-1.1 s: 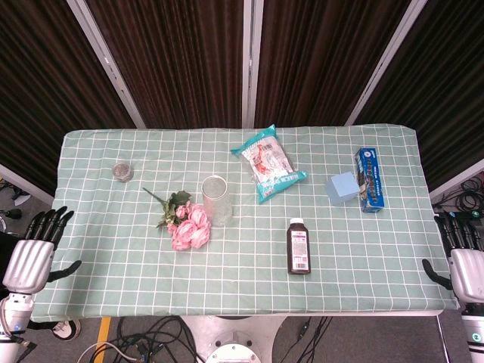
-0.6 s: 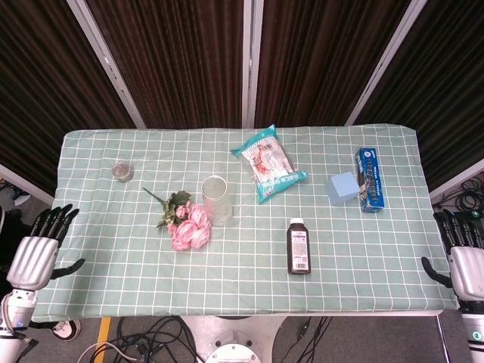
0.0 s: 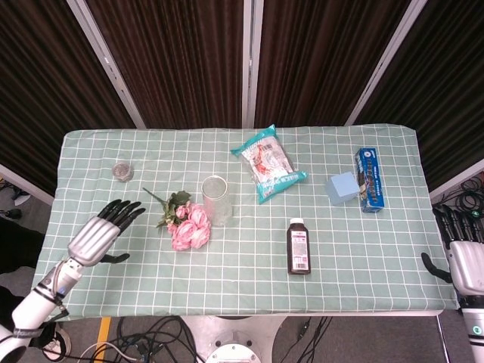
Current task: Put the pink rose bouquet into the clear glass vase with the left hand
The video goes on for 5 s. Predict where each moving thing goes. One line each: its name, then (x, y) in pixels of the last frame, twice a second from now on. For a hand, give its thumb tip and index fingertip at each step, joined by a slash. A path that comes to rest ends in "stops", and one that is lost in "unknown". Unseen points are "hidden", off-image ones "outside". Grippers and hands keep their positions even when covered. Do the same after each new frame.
pink rose bouquet: (184, 220) (184, 220) (184, 220) (184, 220) (184, 221) (182, 223) (166, 228) (136, 202) (96, 156) (86, 130) (116, 134)
left robot hand: (129, 256)/(145, 209) (144, 241)/(168, 200) (160, 240)/(180, 199) (165, 243)/(186, 207) (170, 243)/(188, 212) (172, 244)/(189, 217) (160, 238)/(181, 219) (132, 209)/(147, 190) (96, 165)/(102, 149) (95, 139)/(94, 129) (128, 136)/(124, 129)
right robot hand: (423, 254)/(434, 209) (422, 250)/(432, 206) (415, 252)/(422, 207) (413, 253)/(420, 209) (413, 253)/(420, 210) (416, 254)/(423, 210) (418, 254)/(425, 210) stops

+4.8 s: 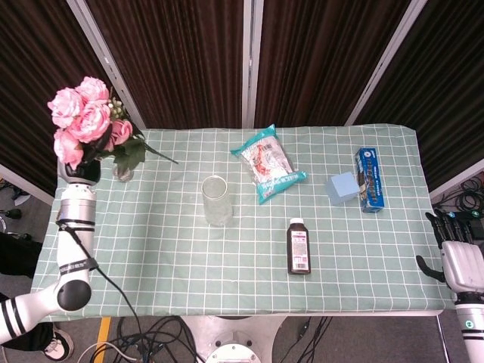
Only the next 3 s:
pink rose bouquet: (98, 127) (142, 145) (171, 158) (196, 179) (192, 183) (200, 185) (200, 185)
left robot hand: (110, 127)/(105, 122) (155, 148)/(151, 140) (181, 170)/(177, 154) (197, 198)/(199, 148) (193, 211)/(192, 150) (171, 220)/(167, 166) (127, 211)/(119, 159)

